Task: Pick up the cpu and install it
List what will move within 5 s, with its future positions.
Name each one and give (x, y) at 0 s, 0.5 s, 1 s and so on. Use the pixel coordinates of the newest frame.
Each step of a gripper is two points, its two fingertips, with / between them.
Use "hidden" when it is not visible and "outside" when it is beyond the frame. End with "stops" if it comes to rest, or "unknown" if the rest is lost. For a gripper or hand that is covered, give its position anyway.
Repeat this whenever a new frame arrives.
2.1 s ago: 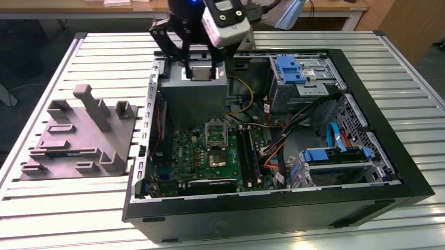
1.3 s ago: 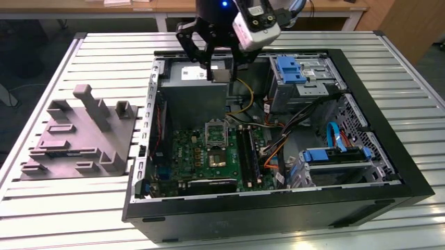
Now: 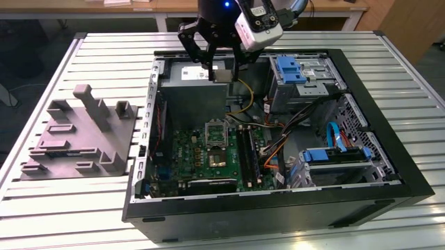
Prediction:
silver square CPU: (223, 76) (223, 78) (223, 81) (223, 84) (223, 87) (223, 90) (223, 91) (223, 92) (223, 94) (223, 100) (222, 105)
gripper: (235, 79)/(214, 79) (235, 80)/(214, 80) (235, 84)/(214, 84) (235, 89)/(214, 89) (235, 93)/(214, 94) (235, 94)/(214, 94) (235, 94)/(214, 94) (235, 94)/(214, 94) (235, 98)/(214, 98) (234, 103)/(214, 103) (234, 110)/(214, 110)

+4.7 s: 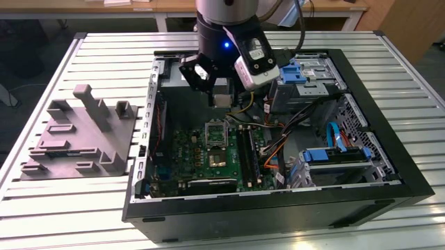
silver square CPU: (222, 101) (222, 107) (222, 112) (222, 114) (222, 115) (221, 118) (220, 120) (219, 123) (218, 126) (218, 129) (218, 131)
gripper: (234, 104)/(214, 105) (234, 113)/(214, 113) (234, 116)/(214, 116) (234, 118)/(214, 119) (234, 118)/(214, 119) (233, 119)/(214, 120) (231, 121)/(212, 122) (230, 126)/(211, 127) (230, 129)/(211, 130) (230, 131)/(211, 133) (230, 134)/(211, 135)

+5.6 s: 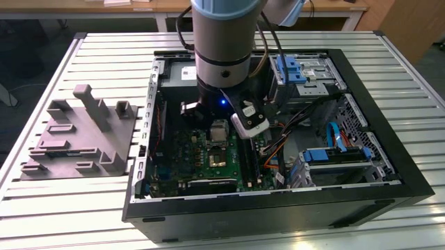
silver square CPU: (218, 134) (218, 136) (218, 138) (218, 141) (218, 146) (218, 149) (218, 152) (217, 154) stops
gripper: (230, 137)/(212, 138) (229, 139)/(212, 140) (229, 139)/(211, 140) (229, 143)/(212, 145) (229, 148)/(212, 149) (229, 151)/(212, 152) (229, 154)/(212, 155) (228, 156)/(211, 157) stops

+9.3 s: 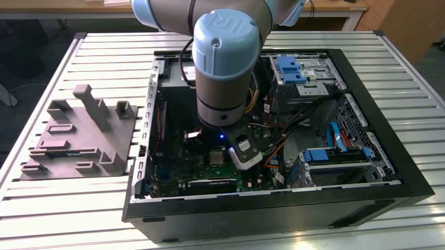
gripper: (230, 158)/(210, 160) (229, 159)/(211, 160) (229, 158)/(211, 159) (229, 158)/(211, 159) (229, 158)/(211, 159) (230, 158)/(209, 159) (231, 156)/(209, 158) (229, 154)/(211, 155) (225, 153)/(215, 153) (221, 153)/(219, 153) (220, 153)/(220, 153)

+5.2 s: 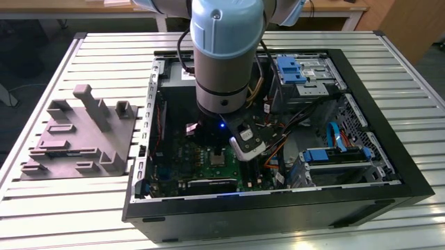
gripper: (220, 153)/(220, 153) (220, 153)/(220, 153) (220, 153)/(219, 153) (219, 150)/(219, 150) (219, 144)/(219, 145) stops

